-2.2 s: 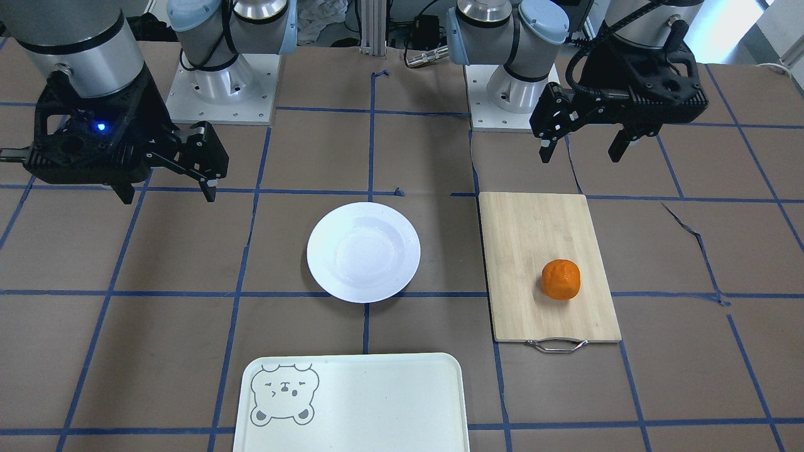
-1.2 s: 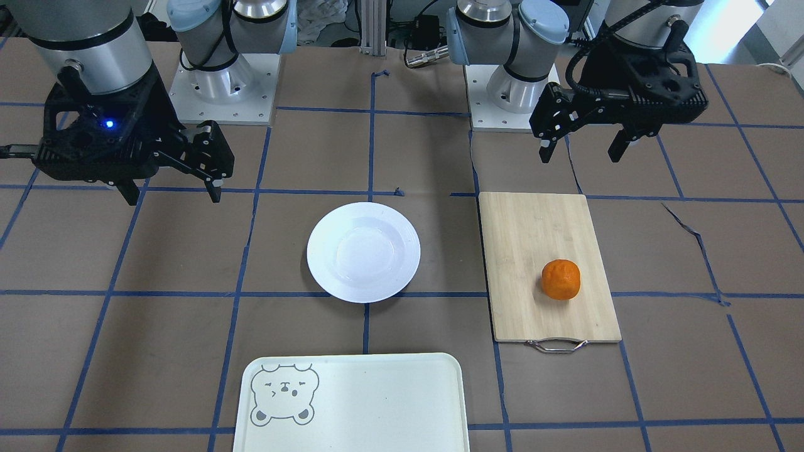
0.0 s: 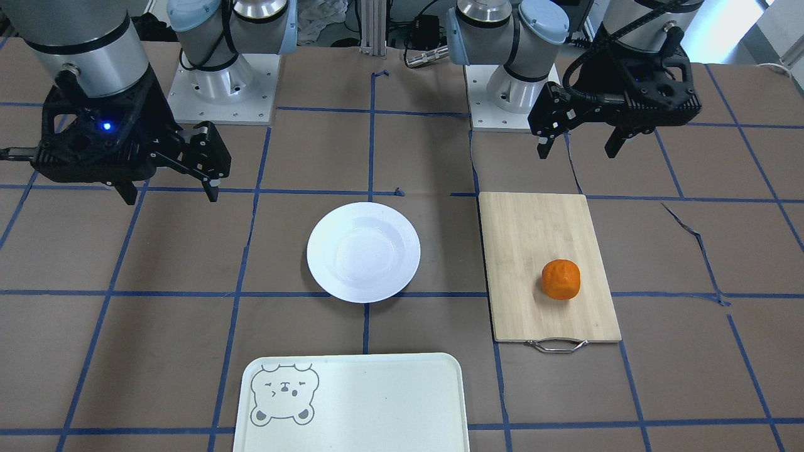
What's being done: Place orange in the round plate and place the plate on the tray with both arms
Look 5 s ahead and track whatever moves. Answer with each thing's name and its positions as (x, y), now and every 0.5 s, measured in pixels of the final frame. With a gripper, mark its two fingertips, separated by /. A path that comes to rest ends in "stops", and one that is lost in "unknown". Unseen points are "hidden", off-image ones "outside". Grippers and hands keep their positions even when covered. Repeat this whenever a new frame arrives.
orange: (560, 279) (560, 279) (560, 279) (561, 281) (563, 284) (476, 272) (390, 257) (378, 250) (366, 242) stops
robot's left gripper: (606, 153)/(545, 155) (611, 190)/(559, 194) (599, 256)/(552, 253) (583, 271)/(541, 268) (578, 279)/(545, 275) (515, 268)/(482, 269) (384, 241)/(352, 248) (376, 231)/(341, 238) (410, 233)/(363, 243) (465, 178)/(409, 184) (508, 142)/(449, 146)
robot's right gripper: (213, 197)/(138, 200) (214, 195)/(139, 199) (215, 195)/(141, 199) (212, 197)/(137, 200) (206, 198)/(131, 201) (207, 198)/(132, 201) (210, 198)/(137, 202) (210, 198)/(137, 202) (214, 201)/(143, 205) (257, 219)/(200, 226) (307, 233)/(263, 242)

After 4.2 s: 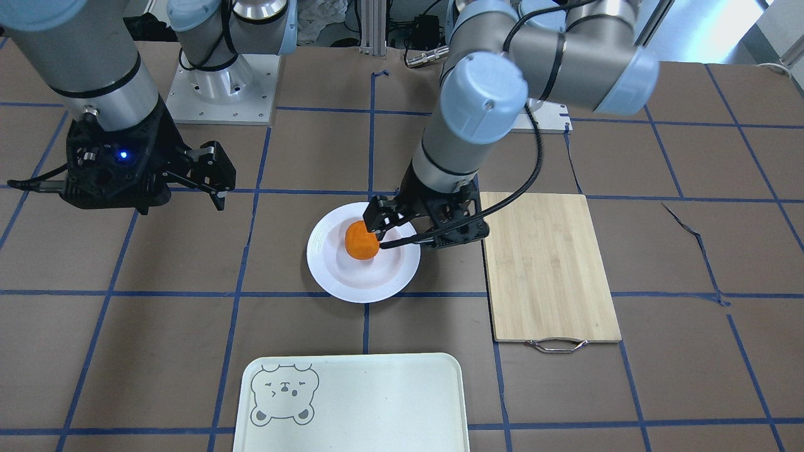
orange: (362, 240) (362, 240) (362, 240) (362, 240) (364, 240) (367, 240) (370, 240) (372, 240) (378, 253) (385, 269) (384, 306)
round white plate: (363, 251) (363, 251) (363, 251) (363, 251) (363, 251) (363, 251) (365, 252) (368, 252) (366, 265) (364, 282) (359, 316)
robot's left gripper: (430, 223)/(380, 232) (476, 159)/(419, 166) (529, 143)/(469, 144) (586, 152)/(523, 149) (590, 150)/(527, 147) stops
robot's right gripper: (222, 205)/(153, 209) (275, 225)/(223, 233) (315, 236)/(274, 244) (341, 243)/(305, 249) (346, 249)/(311, 253) (346, 255)/(316, 254) (347, 253)/(327, 253) (342, 251)/(337, 251) (339, 259)/(335, 259) (338, 267)/(335, 267) (319, 318)/(316, 318)

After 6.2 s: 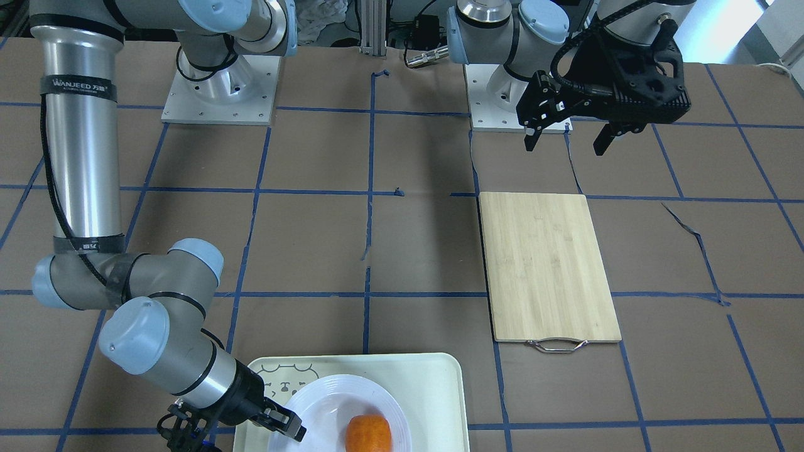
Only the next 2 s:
orange: (368, 436) (350, 435) (340, 434) (346, 434) (348, 434)
robot's right gripper: (303, 435)/(293, 431) (239, 421)/(194, 412) (178, 329)/(113, 322) (203, 212)/(131, 214) (208, 183)/(137, 189)

